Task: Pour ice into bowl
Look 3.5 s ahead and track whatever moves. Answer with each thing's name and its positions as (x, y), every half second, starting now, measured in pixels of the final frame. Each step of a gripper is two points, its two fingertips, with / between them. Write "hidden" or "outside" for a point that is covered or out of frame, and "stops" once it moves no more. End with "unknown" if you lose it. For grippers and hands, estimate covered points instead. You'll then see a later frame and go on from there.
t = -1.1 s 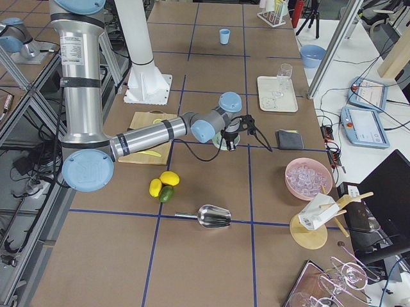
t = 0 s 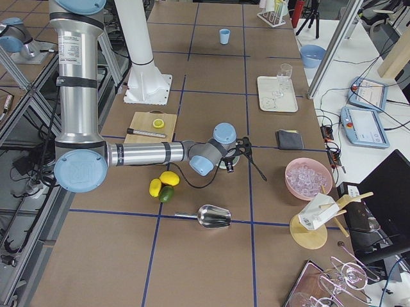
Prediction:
robot's right gripper: (227, 159)/(229, 169) (231, 160)/(234, 177) (234, 185)/(240, 204) (233, 200)/(238, 223) (224, 206)/(228, 230) (217, 210)/(220, 233) (215, 210)/(217, 233) (214, 211)/(216, 234)

